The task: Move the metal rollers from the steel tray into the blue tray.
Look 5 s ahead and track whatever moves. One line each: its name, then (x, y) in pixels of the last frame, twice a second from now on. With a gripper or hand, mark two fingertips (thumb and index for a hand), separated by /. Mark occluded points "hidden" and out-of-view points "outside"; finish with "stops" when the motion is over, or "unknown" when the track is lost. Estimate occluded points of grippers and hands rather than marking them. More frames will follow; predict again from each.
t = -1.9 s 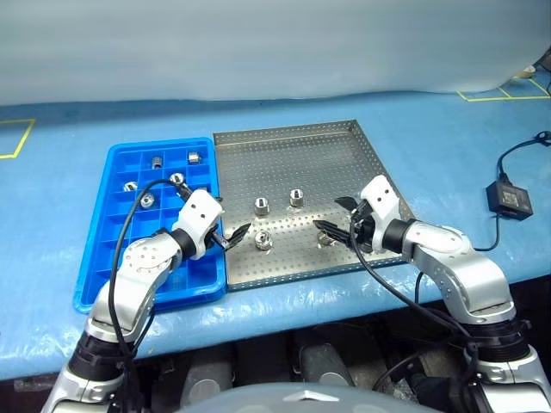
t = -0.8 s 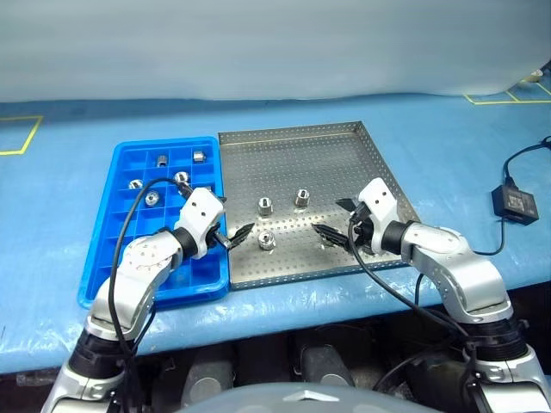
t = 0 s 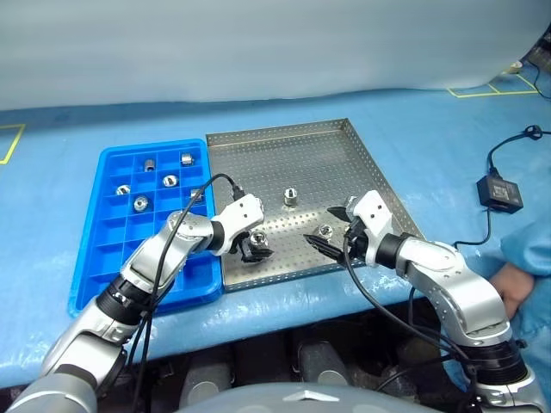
metal roller: (258, 238) (257, 239) (201, 219) (144, 199) hidden (124, 227) (111, 235) (104, 241) (102, 243) hidden hidden
metal roller: (257, 206) hidden hidden (273, 206) (274, 206) (271, 206) (257, 205) (249, 203) (246, 192) (216, 203) (178, 232)
metal roller: (291, 197) (288, 197) (299, 198) (310, 199) (310, 199) (307, 198) (293, 197) (286, 196) (284, 196) (293, 198) (315, 202)
metal roller: (352, 204) (349, 203) (360, 208) (371, 213) (372, 213) (370, 211) (355, 205) (347, 203) (345, 202) (355, 207) (378, 218)
left gripper: (273, 252)/(258, 225) (267, 245)/(259, 231) (210, 223)/(197, 214) (153, 200)/(135, 197) (161, 183)/(129, 182) (219, 183)/(187, 174) (266, 206)/(247, 194) (257, 207)/(245, 196) (256, 195)/(241, 184) (225, 204)/(209, 195) (184, 227)/(167, 224)
right gripper: (304, 235)/(327, 209) (302, 231)/(325, 206) (283, 236)/(303, 207) (264, 240)/(281, 209) (266, 233)/(284, 204) (270, 232)/(290, 205) (277, 241)/(300, 214) (279, 243)/(301, 216) (274, 249)/(293, 220) (261, 257)/(277, 224) (245, 263)/(258, 225)
human hand: (506, 317)/(491, 314) (503, 308)/(485, 310) (511, 321)/(492, 326) (518, 335)/(498, 342) (519, 336)/(499, 342) (516, 331)/(498, 339) (501, 313)/(484, 323) (494, 305)/(478, 315) (492, 304)/(476, 313) (502, 317)/(485, 326) (523, 348)/(504, 356)

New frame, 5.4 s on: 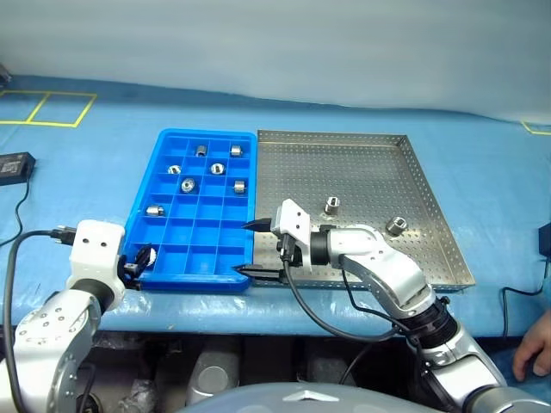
metal roller: (155, 211) (136, 220) (116, 231) (110, 236) (102, 241) (85, 255) (67, 271) hidden hidden hidden (134, 221)
metal roller: (148, 256) (131, 267) (111, 281) (106, 285) (99, 292) (85, 307) (70, 324) hidden hidden hidden hidden
metal roller: (331, 206) (316, 202) (298, 198) (292, 197) hidden hidden (253, 197) hidden hidden hidden hidden
metal roller: hidden hidden (332, 234) (323, 235) (317, 233) (306, 233) (293, 235) (258, 234) (205, 235) (152, 236) hidden
metal roller: (396, 226) hidden hidden hidden (345, 202) (331, 199) (314, 195) (326, 199) (352, 207) (377, 215) (377, 215)
metal roller: hidden hidden hidden hidden (360, 237) (347, 232) (330, 227) hidden hidden hidden hidden
left gripper: (152, 245)/(134, 248) (211, 231)/(191, 224) (288, 219)/(272, 204) (291, 224)/(277, 209) (313, 222)/(300, 206) (316, 225)/(304, 210) (313, 230)/(302, 216) (277, 228)/(265, 219) (221, 226)/(206, 222) (164, 223)/(147, 225) (199, 219)/(173, 213)
right gripper: (232, 268)/(242, 226) (268, 247)/(282, 221) (308, 225)/(328, 217) (313, 228)/(330, 220) (328, 205)/(349, 200) (330, 202)/(353, 197) (329, 205)/(352, 200) (310, 211)/(332, 202) (283, 220)/(306, 202) (257, 228)/(281, 201) (260, 213)/(282, 197)
human hand: (540, 373)/(519, 379) (524, 350)/(505, 358) (507, 324)/(490, 334) (500, 316)/(484, 326) (494, 304)/(478, 312) (478, 285)/(462, 290) (460, 265)/(445, 268) (471, 280)/(456, 284) (495, 311)/(478, 318) (519, 342)/(500, 352) (519, 342)/(500, 352)

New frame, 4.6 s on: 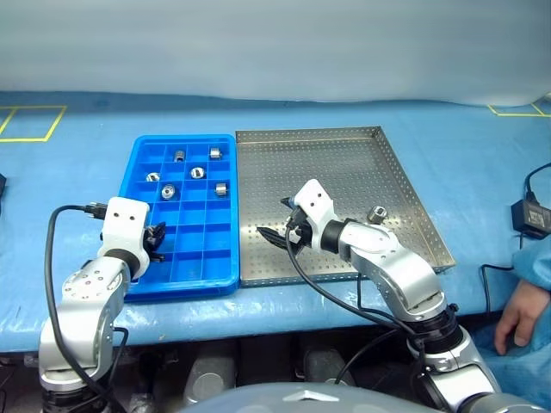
metal roller: hidden (134, 221) (133, 222) (133, 222) (133, 222) (133, 222) (139, 219) (150, 212) (152, 211) (146, 214) (134, 220)
metal roller: hidden hidden (128, 271) (128, 271) (128, 271) hidden hidden (146, 257) (146, 257) hidden hidden
metal roller: hidden hidden hidden (312, 200) (313, 200) (280, 185) (218, 195) (201, 202) (207, 206) hidden hidden
metal roller: (152, 237) hidden (158, 245) (158, 245) (153, 226) hidden hidden hidden hidden hidden (291, 229)
metal roller: (377, 215) (376, 214) (376, 215) (375, 215) (375, 215) (375, 215) (380, 219) (391, 224) (393, 225) (389, 223) (376, 216)
metal roller: hidden hidden (387, 252) (387, 252) (387, 252) (387, 252) (392, 256) (399, 263) (401, 265) (397, 262) (387, 254)
left gripper: (165, 222)/(145, 224) (208, 218)/(180, 210) (233, 226)/(207, 213) (241, 232)/(215, 217) (239, 233)/(213, 219) (212, 236)/(183, 226) (178, 230)/(145, 226) (167, 235)/(133, 233) (173, 232)/(139, 229) (200, 221)/(169, 215) (233, 218)/(205, 205)
right gripper: (257, 228)/(281, 201) (261, 209)/(283, 196) (284, 186)/(315, 182) (294, 191)/(327, 186) (302, 199)/(324, 194) (270, 190)/(288, 177) (208, 205)/(225, 189) (195, 211)/(210, 195) (195, 203)/(209, 186) (221, 203)/(241, 188) (270, 227)/(288, 212)
human hand: (520, 343)/(501, 354) (519, 342)/(500, 351) (457, 179)/(449, 203) (231, 195)/(223, 205) (156, 220)/(145, 213) (285, 168)/(276, 162) (320, 200)/(313, 197) (484, 331)/(484, 338) (511, 339)/(532, 351) (503, 328)/(529, 340) (491, 313)/(517, 324)

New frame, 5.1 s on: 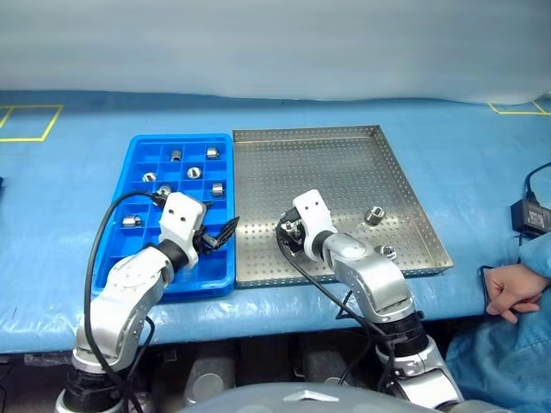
metal roller: (132, 221) (132, 221) (142, 215) (162, 206) (171, 202) (164, 206) (121, 227) (118, 229) (118, 229) (119, 228) (122, 226)
metal roller: hidden hidden hidden (152, 251) (158, 248) hidden (116, 278) (114, 280) (114, 280) (114, 279) (118, 276)
metal roller: hidden hidden hidden hidden hidden (220, 205) (182, 216) (179, 217) (179, 217) hidden hidden
metal roller: (291, 229) (294, 229) (220, 212) (189, 219) (191, 225) (191, 229) (153, 246) (151, 248) (151, 248) (151, 247) (155, 245)
metal roller: (374, 215) (374, 215) (383, 220) (404, 232) (413, 238) (417, 239) hidden (358, 200) (337, 194) (307, 217) (315, 217)
metal roller: (385, 253) (385, 253) (392, 259) (410, 272) (417, 279) (420, 281) hidden hidden hidden hidden (380, 250)
left gripper: (239, 217)/(213, 203) (232, 220)/(206, 207) (193, 240)/(162, 231) (180, 251)/(146, 245) (186, 247)/(152, 240) (226, 226)/(196, 214) (272, 213)/(246, 197) (269, 216)/(245, 200) (259, 220)/(234, 205) (247, 219)/(221, 205) (244, 219)/(218, 205)
right gripper: (280, 232)/(298, 217) (284, 231)/(300, 220) (210, 222)/(229, 204) (175, 231)/(195, 209) (180, 232)/(199, 205) (249, 201)/(275, 182) (340, 198)/(370, 196) (348, 206)/(375, 205) (344, 204)/(371, 202) (330, 202)/(356, 199) (301, 213)/(325, 209)
human hand: (489, 311)/(514, 321) (488, 310)/(513, 320) (497, 322)/(522, 333) (515, 347)/(542, 362) (522, 360)/(549, 375) (517, 352)/(541, 367) (457, 274)/(473, 282) (368, 181)/(354, 181) (340, 178)/(326, 181) (340, 195)/(337, 193) (500, 286)/(510, 283)

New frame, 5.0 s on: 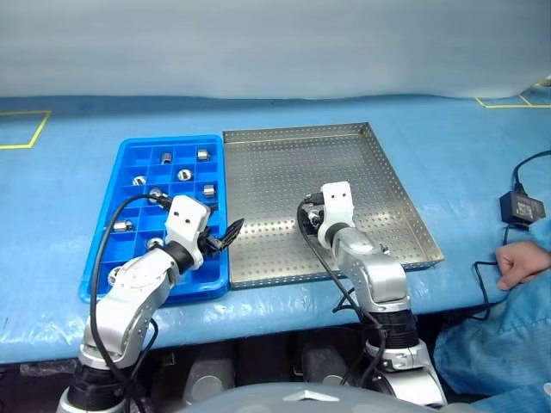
metal roller: (122, 226) (122, 226) (134, 219) (147, 212) (141, 216) (124, 225) (119, 229) (117, 230) hidden (155, 208) (155, 208)
metal roller: (118, 276) hidden hidden hidden hidden (119, 276) (114, 279) (113, 281) hidden (145, 256) (145, 256)
metal roller: hidden (182, 215) (194, 211) (205, 207) (199, 209) (184, 214) (179, 216) (177, 217) (192, 211) (209, 206) (301, 201)
metal roller: (155, 245) hidden hidden (176, 233) (170, 236) (155, 244) (150, 247) (149, 248) (164, 240) (182, 231) (178, 230)
metal roller: (315, 217) (291, 211) (238, 211) (224, 229) (225, 234) hidden hidden hidden (214, 235) hidden hidden
metal roller: (380, 250) hidden hidden (396, 264) (390, 261) (376, 252) (368, 247) (360, 244) (247, 217) (203, 235) (199, 259)
left gripper: (244, 219)/(218, 205) (231, 222)/(204, 209) (205, 235)/(176, 223) (193, 239)/(161, 230) (228, 226)/(198, 215) (268, 220)/(243, 205) (271, 222)/(246, 206) (263, 224)/(238, 208) (195, 232)/(164, 219) (158, 245)/(121, 236) (180, 235)/(146, 224)
right gripper: (301, 213)/(325, 209) (272, 208)/(295, 199) (216, 214)/(235, 200) (208, 226)/(227, 207) (262, 218)/(280, 197) (338, 225)/(354, 213) (352, 241)/(370, 232) (349, 243)/(364, 232) (232, 225)/(249, 206) (188, 244)/(205, 224) (207, 237)/(227, 211)
human hand: (500, 286)/(510, 283) (496, 285)/(511, 283) (506, 297)/(527, 296) (517, 310)/(540, 311) (512, 303)/(534, 303) (496, 284)/(518, 282) (490, 278)/(512, 275) (488, 276)/(510, 274) (343, 184)/(331, 176) (214, 202)/(205, 200) (332, 204)/(329, 196)

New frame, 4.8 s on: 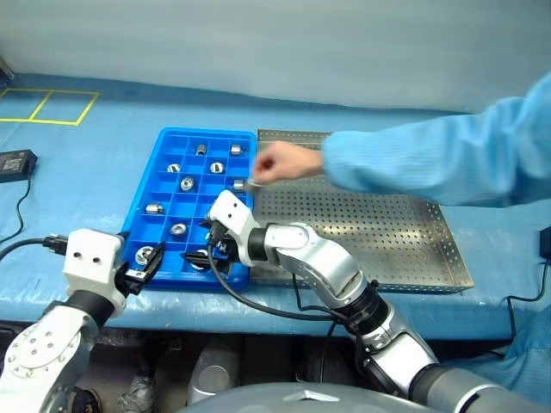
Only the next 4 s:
metal roller: (155, 208) (155, 208) (138, 217) (129, 222) (128, 223) hidden (149, 212) (146, 213) (142, 215)
metal roller: (145, 256) hidden hidden (123, 272) (122, 273) hidden hidden hidden hidden
metal roller: (252, 185) (375, 225) hidden hidden hidden (233, 194) (210, 198) (198, 203) (198, 209)
metal roller: (178, 230) (178, 230) (165, 238) (158, 242) (158, 243) (162, 241) (171, 236) hidden hidden
metal roller: hidden (229, 231) hidden hidden hidden (211, 236) (220, 232) stops
metal roller: (200, 259) (197, 259) hidden hidden hidden (178, 268) (187, 263) stops
left gripper: (164, 242)/(129, 231) (202, 225)/(171, 213) (239, 219)/(212, 206) (263, 217)/(237, 203) (257, 222)/(231, 208) (211, 226)/(183, 213) (191, 230)/(160, 222) (199, 223)/(168, 215) (222, 209)/(194, 198)
right gripper: (181, 255)/(199, 224) (246, 210)/(269, 191) (305, 200)/(333, 192) (340, 201)/(368, 200) (350, 206)/(369, 202) (241, 198)/(260, 186) (195, 201)/(211, 187) (213, 200)/(229, 186) (263, 196)/(282, 180)
human hand: (257, 182)/(253, 176) (446, 237)/(442, 226) (476, 270)/(492, 266) (495, 291)/(524, 292) (493, 289)/(523, 290) (499, 295)/(528, 296) (509, 307)/(537, 314) outside outside

